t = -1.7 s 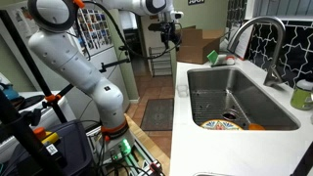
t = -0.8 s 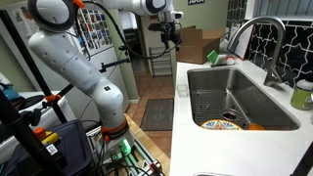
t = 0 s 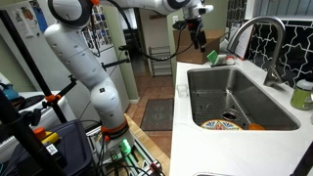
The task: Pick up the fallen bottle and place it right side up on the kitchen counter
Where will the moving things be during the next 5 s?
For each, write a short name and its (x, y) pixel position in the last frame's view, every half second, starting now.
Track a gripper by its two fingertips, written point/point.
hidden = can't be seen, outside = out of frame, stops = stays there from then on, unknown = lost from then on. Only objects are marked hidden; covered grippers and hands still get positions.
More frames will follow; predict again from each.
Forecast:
gripper: (203, 52)/(197, 49) (223, 58)/(220, 54) (223, 58)/(220, 53) (233, 61)/(232, 56) (267, 82)/(272, 74) (283, 95)/(298, 85) (282, 98)/(299, 89) (294, 113)/outside outside outside outside

